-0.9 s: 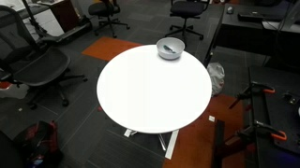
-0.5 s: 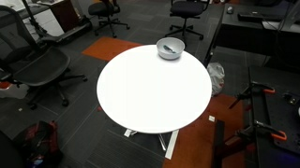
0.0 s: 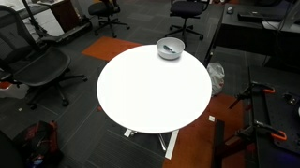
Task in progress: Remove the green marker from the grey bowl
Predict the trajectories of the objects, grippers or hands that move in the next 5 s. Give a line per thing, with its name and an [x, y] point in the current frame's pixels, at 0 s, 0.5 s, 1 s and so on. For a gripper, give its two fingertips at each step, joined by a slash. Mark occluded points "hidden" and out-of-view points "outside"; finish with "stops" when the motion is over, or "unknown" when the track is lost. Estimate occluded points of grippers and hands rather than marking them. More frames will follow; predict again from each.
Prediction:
gripper: outside outside/[205, 7] [198, 12]/[189, 18] [191, 22]/[181, 28] [186, 31]/[176, 37] [181, 36]/[171, 42] [177, 41]/[167, 46] [175, 44]/[165, 49] [171, 48]/[165, 50] [168, 49]/[166, 50] [165, 42]/[163, 43]

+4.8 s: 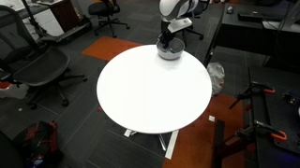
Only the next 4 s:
green marker: [169, 48] [166, 43] [163, 40] [159, 46] [158, 55] [156, 62] [154, 65] [152, 68] [150, 70]
gripper: [167, 47]/[165, 48] [163, 36]/[161, 37] [158, 35]/[156, 36] [154, 41]/[151, 42] [152, 51]/[150, 52] [151, 57]/[149, 59] [152, 55]/[144, 60] [151, 45]/[140, 51] [156, 34]/[145, 40]

